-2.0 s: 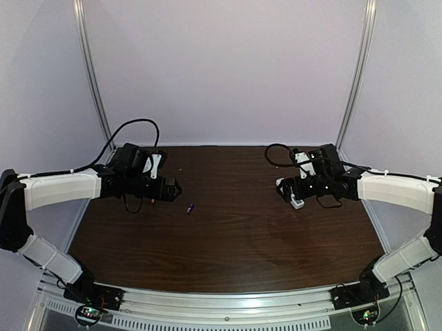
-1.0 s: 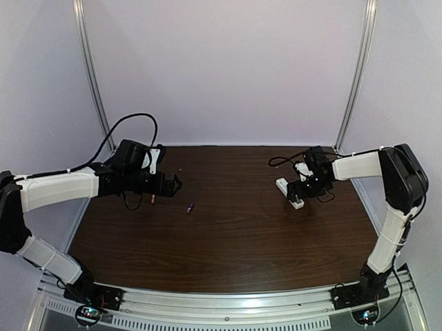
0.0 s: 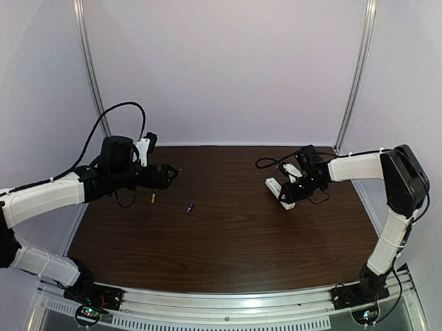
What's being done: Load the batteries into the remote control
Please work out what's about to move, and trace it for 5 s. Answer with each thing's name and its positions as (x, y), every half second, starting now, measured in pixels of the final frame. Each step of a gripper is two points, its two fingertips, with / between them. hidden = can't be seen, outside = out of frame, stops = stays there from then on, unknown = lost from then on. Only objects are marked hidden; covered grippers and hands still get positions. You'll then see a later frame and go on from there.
white remote control: (280, 194) (253, 189) (235, 194) (229, 199) (229, 199) (229, 188) (222, 166) (222, 161) (222, 161) (224, 167) (227, 179)
white battery cover: hidden hidden hidden hidden hidden hidden hidden hidden hidden (206, 166) (209, 179)
robot's left gripper: (156, 170)/(178, 173) (176, 162)/(187, 172) (197, 180)/(199, 189) (212, 188)/(210, 194) (215, 187)/(213, 189) (215, 176)/(213, 176) (208, 159)/(205, 157) (207, 153)/(204, 148) (208, 156)/(204, 149) (209, 163)/(203, 153) (194, 157)/(182, 143)
robot's right gripper: (280, 199)/(287, 197) (256, 190)/(259, 188) (243, 205)/(243, 203) (237, 208)/(237, 205) (238, 211)/(237, 208) (251, 179)/(257, 160) (262, 157)/(273, 138) (256, 167)/(266, 145) (242, 175)/(246, 160) (240, 170)/(242, 163) (247, 170)/(248, 166)

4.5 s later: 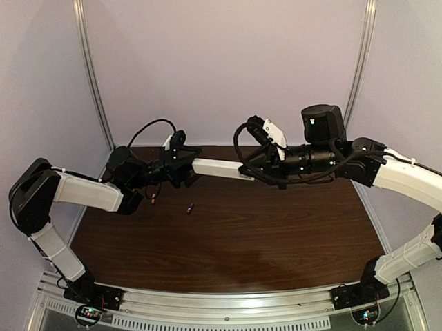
white remote control: (224, 169) (227, 179) (230, 189) (228, 199) (229, 193) (234, 168) (234, 165) (236, 169) (238, 178) (240, 176) (241, 175)
white battery cover: (206, 168) (209, 180) (212, 191) (211, 201) (213, 199) (222, 180) (221, 177) (222, 182) (224, 191) (225, 189) (227, 188)
robot's left gripper: (209, 166)/(201, 151) (191, 155)/(182, 143) (192, 154)/(211, 180) (206, 187)/(211, 210) (211, 192)/(215, 205) (216, 178)/(224, 188) (217, 175)/(227, 187) (193, 159)/(211, 172) (212, 180)/(226, 183) (221, 187)/(230, 188) (221, 187)/(226, 186)
robot's right gripper: (240, 170)/(242, 164) (250, 170)/(251, 167) (249, 180)/(250, 179) (245, 189)/(246, 188) (242, 185)/(246, 185) (240, 165)/(243, 168) (237, 157)/(238, 159) (242, 160)/(243, 161) (244, 169)/(245, 171) (244, 167)/(245, 169) (246, 166)/(247, 168)

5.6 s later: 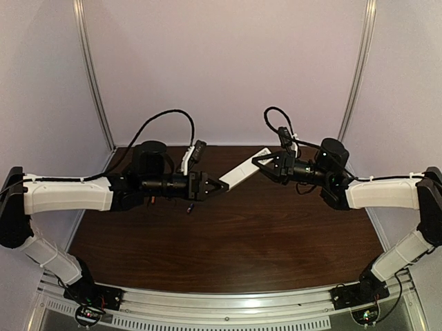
white remote control: (246, 170) (243, 175) (241, 179) (242, 177) (244, 175) (248, 173) (251, 171) (261, 167) (272, 165) (280, 166) (280, 173)
white battery cover: (231, 181) (228, 187) (226, 192) (225, 191) (224, 190) (223, 192) (223, 192) (222, 194) (222, 196) (222, 207) (228, 225)
robot's left gripper: (220, 188)/(228, 187) (224, 186)/(233, 183) (229, 187)/(235, 185) (228, 186)/(235, 184) (227, 187)/(233, 185) (227, 189)/(230, 188) (228, 188)/(231, 187) (225, 196)/(227, 195) (222, 196)/(223, 196) (220, 221)/(220, 221) (225, 237)/(226, 237)
robot's right gripper: (253, 161)/(253, 163) (247, 172)/(247, 173) (246, 171)/(247, 173) (249, 166)/(250, 168) (250, 166)/(251, 168) (253, 164)/(254, 166) (257, 162)/(257, 164) (261, 158)/(262, 161) (275, 157)/(276, 159) (286, 160)/(287, 162) (286, 165)/(287, 167)

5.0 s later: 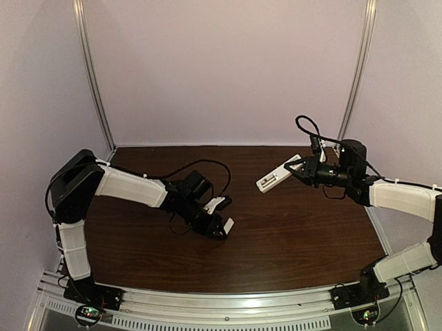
white remote control: (280, 173) (279, 176) (278, 178) (279, 185) (278, 189) (277, 190) (277, 189) (276, 191) (271, 195) (261, 201) (252, 206)
white battery cover: (228, 226) (233, 239) stops
purple battery: hidden hidden hidden (191, 208) (191, 208) (191, 208) (190, 208) (189, 208) hidden hidden (232, 199)
robot's left gripper: (225, 238)/(226, 238) (221, 241)/(226, 241) (194, 205)/(206, 207) (178, 194)/(189, 196) (181, 199)/(191, 201) (187, 202)/(196, 205) (187, 207)/(190, 209) (188, 207)/(194, 209) (190, 207)/(191, 208) (210, 177)/(211, 179) (233, 205)/(234, 207)
robot's right gripper: (286, 166)/(287, 168) (285, 167)/(286, 170) (284, 170)/(285, 172) (284, 177)/(285, 178) (282, 181)/(284, 183) (282, 182)/(284, 184) (282, 181)/(283, 183) (280, 182)/(282, 184) (278, 187)/(280, 189) (265, 192)/(267, 194) (257, 197)/(259, 200)

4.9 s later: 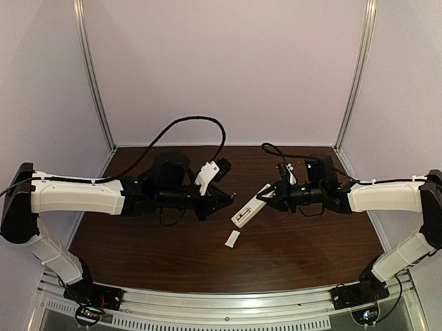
white remote control: (253, 205) (250, 207) (247, 208) (245, 209) (245, 209) (245, 209) (244, 209) (241, 215) (237, 222) (236, 226) (234, 229)
purple battery: (232, 198) (234, 202) (236, 206) (238, 209) (238, 211) (237, 213) (236, 215) (234, 224) (231, 233) (230, 239) (228, 243)
robot's left gripper: (231, 200)/(232, 202) (236, 208)/(237, 210) (237, 208)/(238, 210) (237, 210)/(238, 212) (239, 210)/(240, 213) (235, 209)/(239, 213) (230, 208)/(237, 217) (221, 191)/(228, 206) (224, 214)/(225, 228) (230, 228)/(229, 239) (230, 230)/(230, 238)
robot's right gripper: (258, 197)/(260, 200) (253, 198)/(255, 202) (251, 199)/(253, 202) (251, 201)/(252, 204) (250, 201)/(252, 204) (250, 201)/(252, 204) (249, 200)/(252, 203) (246, 203)/(249, 206) (241, 211)/(243, 213) (237, 218)/(240, 220) (234, 221)/(237, 222)

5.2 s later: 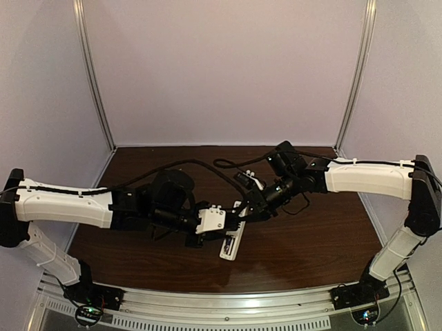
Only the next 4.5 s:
white remote control: (233, 230) (234, 231) (234, 231) (234, 230) (233, 229) (232, 227) (232, 226) (233, 224) (232, 221) (231, 219)
purple battery: (228, 244) (229, 244) (229, 244) (228, 245) (226, 244) (225, 242) (225, 240) (226, 237) (225, 235) (224, 233)
robot's left gripper: (231, 230)/(230, 238) (232, 233)/(231, 238) (234, 237)/(233, 239) (234, 239)/(234, 239) (232, 238)/(232, 238) (231, 234)/(230, 238) (224, 218)/(225, 233) (208, 211)/(212, 229) (218, 225)/(221, 243) (223, 227)/(225, 240)
robot's right gripper: (233, 221)/(236, 222) (233, 222)/(236, 223) (234, 221)/(237, 222) (234, 221)/(236, 222) (232, 219)/(234, 220) (232, 218)/(234, 219) (232, 217)/(234, 218) (234, 213)/(236, 214) (232, 210)/(234, 211) (231, 211)/(233, 212)

